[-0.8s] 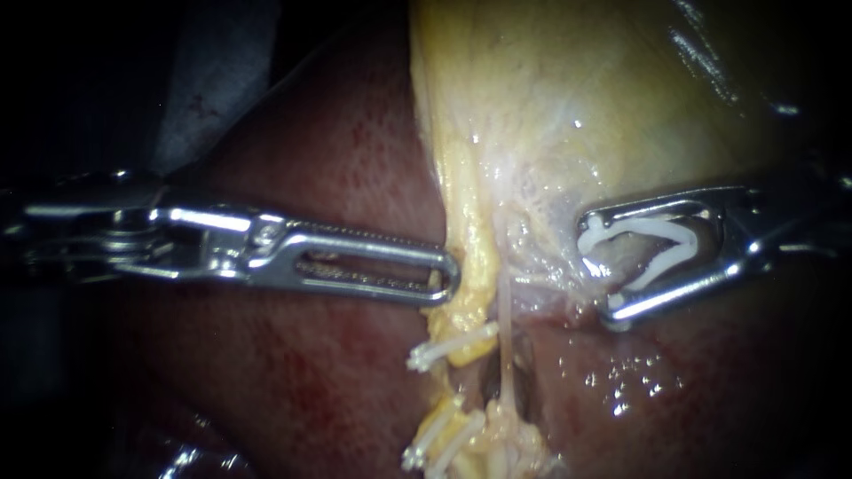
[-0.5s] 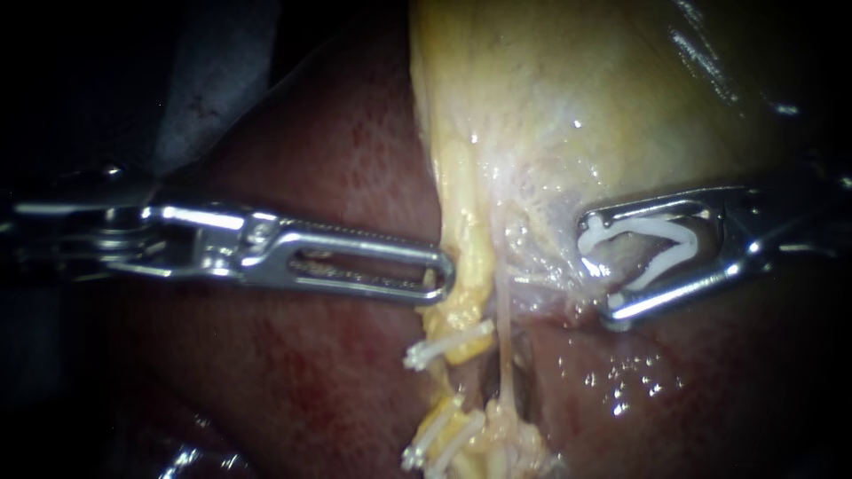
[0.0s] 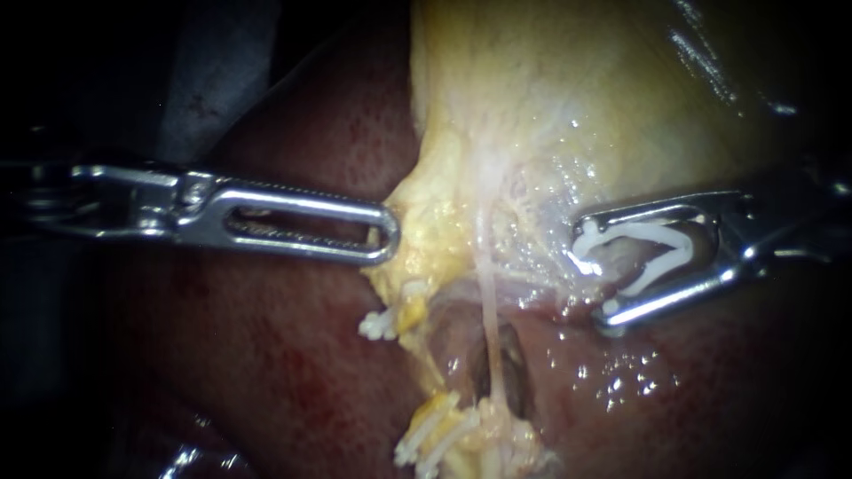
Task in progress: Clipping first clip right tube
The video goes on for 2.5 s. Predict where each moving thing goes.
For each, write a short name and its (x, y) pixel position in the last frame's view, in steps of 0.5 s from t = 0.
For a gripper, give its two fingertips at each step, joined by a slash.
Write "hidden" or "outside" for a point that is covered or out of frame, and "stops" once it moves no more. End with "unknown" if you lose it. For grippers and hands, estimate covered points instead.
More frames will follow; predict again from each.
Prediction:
white surgical clip: (634, 263) (586, 341) (565, 353) (545, 366) (513, 366) (503, 367)
right gripper: (576, 226)/(599, 326) (532, 297)/(550, 403) (515, 315)/(532, 412) (497, 334)/(515, 420) (465, 335)/(481, 420) (457, 346)/(470, 414)

